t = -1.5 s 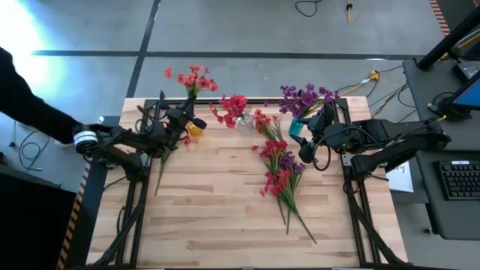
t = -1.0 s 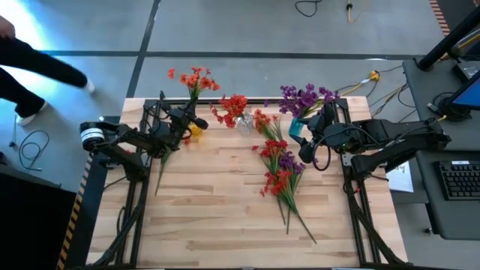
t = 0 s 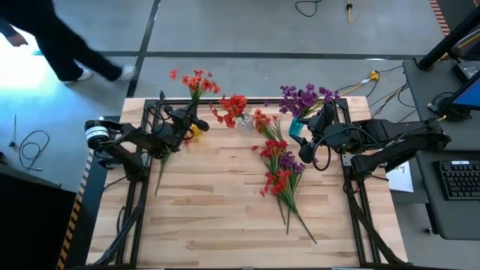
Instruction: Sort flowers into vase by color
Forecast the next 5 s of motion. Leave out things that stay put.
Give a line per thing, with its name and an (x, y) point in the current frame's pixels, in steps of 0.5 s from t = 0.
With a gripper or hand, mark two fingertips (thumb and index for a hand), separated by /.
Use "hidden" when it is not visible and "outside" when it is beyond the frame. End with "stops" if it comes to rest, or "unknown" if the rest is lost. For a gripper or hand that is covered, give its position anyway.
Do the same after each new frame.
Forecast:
orange flower bunch: (197, 94) (197, 99) (198, 103) stops
red flower bunch: (287, 200) (287, 200) (287, 200) (287, 200) (287, 200) (287, 200) (287, 200) (287, 200) (287, 200) (287, 197) (288, 190)
human hand: (27, 42)/(22, 46) (87, 36)/(82, 40) (148, 29)/(143, 34) (185, 16)/(181, 21) (227, 35)/(223, 40) (280, 25)/(276, 30) (334, 7)/(330, 12) (366, 5)/(361, 9) (397, 2)/(393, 6) (416, 1)/(412, 5) outside
robot's left gripper: (197, 100)/(197, 101) (195, 100)/(200, 102) (195, 103)/(203, 107) (191, 105)/(202, 112) (192, 113)/(203, 121) (198, 133)/(206, 145) (216, 161)/(221, 176) (219, 180)/(222, 195) (215, 184)/(218, 198) (215, 179)/(219, 193) (215, 179)/(219, 193)
robot's right gripper: (291, 135)/(298, 122) (291, 135)/(298, 122) (291, 134)/(298, 122) (291, 134)/(298, 121) (291, 134)/(298, 121) (290, 136)/(296, 123) (287, 181)/(289, 169) (294, 202)/(301, 191) (288, 208)/(295, 198) (287, 205)/(291, 200) (292, 200)/(292, 199)

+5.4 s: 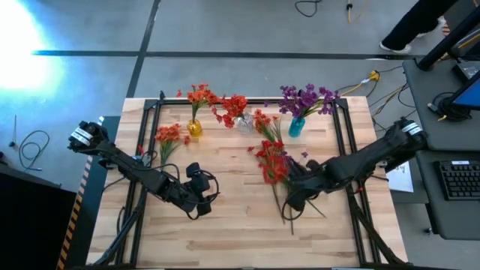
red flower bunch: (289, 184) (282, 156) (274, 128) (270, 112) (265, 103) (256, 98) (252, 97) (249, 105) (248, 109) stops
robot's right gripper: (292, 188)/(293, 187) (263, 145)/(264, 144) (260, 114)/(261, 114) (260, 106)/(260, 106) (259, 100)/(260, 99) (252, 98)/(252, 97) (250, 99)/(251, 98) (247, 103)/(253, 99) (246, 109)/(255, 101) (247, 118)/(259, 106) (252, 122)/(264, 108)

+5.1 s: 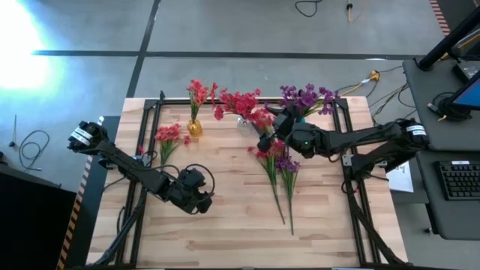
orange flower bunch: (165, 152) (165, 152) (165, 152) (165, 152) (165, 152) (165, 152) (165, 152) (167, 154) (177, 162) stops
robot's left gripper: (206, 184)/(214, 193) (183, 173)/(193, 177) (165, 166)/(175, 169) (163, 160)/(174, 162) (163, 158)/(174, 161) (164, 159)/(175, 161) (163, 160)/(173, 162) (165, 160)/(174, 162) (178, 170)/(187, 174) (175, 166)/(185, 170) (174, 168)/(185, 171)
robot's right gripper: (253, 123)/(265, 109) (257, 135)/(267, 118) (261, 153)/(269, 134) (263, 162)/(270, 141) (271, 167)/(277, 148) (271, 172)/(276, 153) stops

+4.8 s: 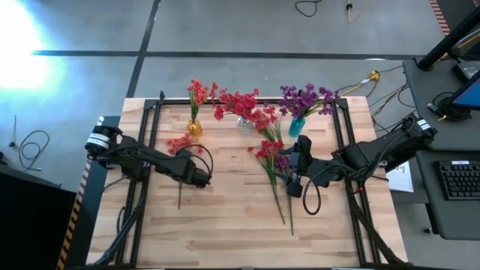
orange flower bunch: (180, 165) (179, 164) (190, 172) (202, 181) (212, 180) (230, 204) (227, 196) (201, 151) (181, 117) (187, 103) (186, 97)
robot's left gripper: (175, 167)/(185, 170) (176, 169)/(185, 171) (180, 171)/(180, 171) (192, 188)/(192, 188) (208, 181)/(208, 181) (219, 187)/(219, 187) (231, 197)/(231, 197) (203, 138)/(203, 138) (186, 109)/(186, 109) (195, 107)/(195, 107) (188, 102)/(188, 102)
robot's right gripper: (274, 172)/(278, 154) (274, 172)/(278, 153) (274, 172)/(278, 154) (276, 173)/(280, 155) (277, 177)/(281, 159) (281, 178)/(284, 160) (283, 180)/(286, 162) (281, 179)/(284, 161) (278, 173)/(283, 156) stops

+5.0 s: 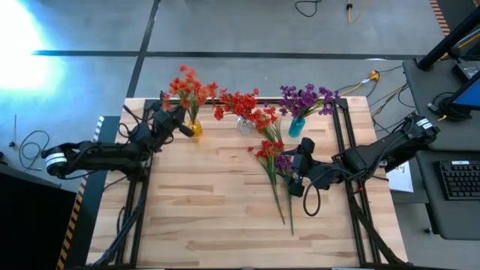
orange flower bunch: (186, 97) (188, 98) (190, 100) (191, 102) (194, 107) (196, 112) (196, 114) (196, 115) stops
robot's left gripper: (188, 102)/(188, 102) (188, 104)/(188, 104) (190, 107)/(190, 107) (190, 108)/(191, 108) (192, 111)/(198, 116) (191, 113)/(201, 121) (195, 122)/(203, 130) (194, 125)/(201, 133) (191, 127)/(198, 134) (175, 141)/(185, 146) (178, 156)/(187, 162)
robot's right gripper: (277, 171)/(282, 154) (277, 171)/(282, 154) (277, 171)/(282, 154) (277, 171)/(282, 154) (277, 171)/(282, 154) (277, 171)/(282, 154) (277, 171)/(282, 154) (277, 171)/(282, 154) (277, 172)/(282, 154) (277, 174)/(282, 157) (282, 173)/(289, 160)

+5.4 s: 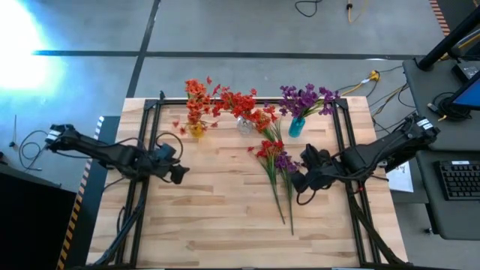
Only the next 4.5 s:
purple flower bunch: (289, 184) (289, 184) (289, 184) (289, 184) (289, 186) (298, 185) (294, 171) (300, 142) (318, 116) (324, 102)
red flower bunch: (271, 173) (271, 173) (271, 173) (271, 173) (266, 176) (262, 180) stops
robot's left gripper: (180, 162)/(189, 169) (181, 165)/(191, 173) (179, 169)/(188, 178) stops
robot's right gripper: (290, 174)/(301, 165) (293, 189)/(305, 180) (286, 191)/(298, 183) (285, 192)/(295, 184) (291, 192)/(294, 190) (304, 192)/(305, 191) (300, 180)/(301, 180) (284, 147)/(285, 146) (312, 119)/(313, 119) (315, 100)/(316, 100)

